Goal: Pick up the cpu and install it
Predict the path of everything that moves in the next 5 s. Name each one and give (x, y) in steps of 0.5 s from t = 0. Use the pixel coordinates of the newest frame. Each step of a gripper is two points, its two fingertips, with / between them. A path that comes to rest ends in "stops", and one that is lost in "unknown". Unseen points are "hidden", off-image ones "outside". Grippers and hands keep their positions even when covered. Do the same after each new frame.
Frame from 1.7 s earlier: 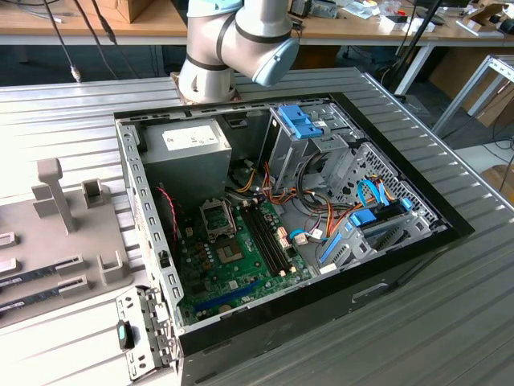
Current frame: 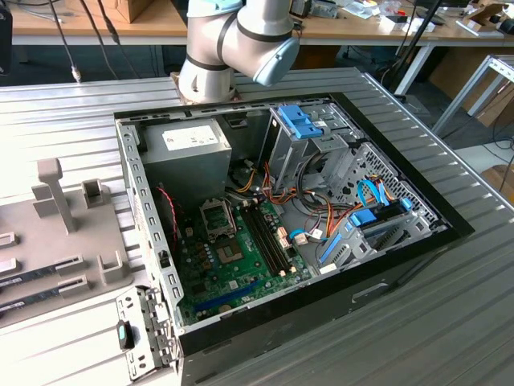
silver square CPU: hidden hidden hidden hidden (1, 111) (7, 111) (14, 111) (23, 111) (33, 110) (44, 110) (55, 109)
gripper: outside outside (4, 109)/outside (11, 109)/outside (19, 108)/outside (28, 108)/outside (35, 108)/outside (46, 107)/(4, 115) (54, 107)/(12, 114) (64, 106)/(24, 114) (75, 106)/(36, 113)

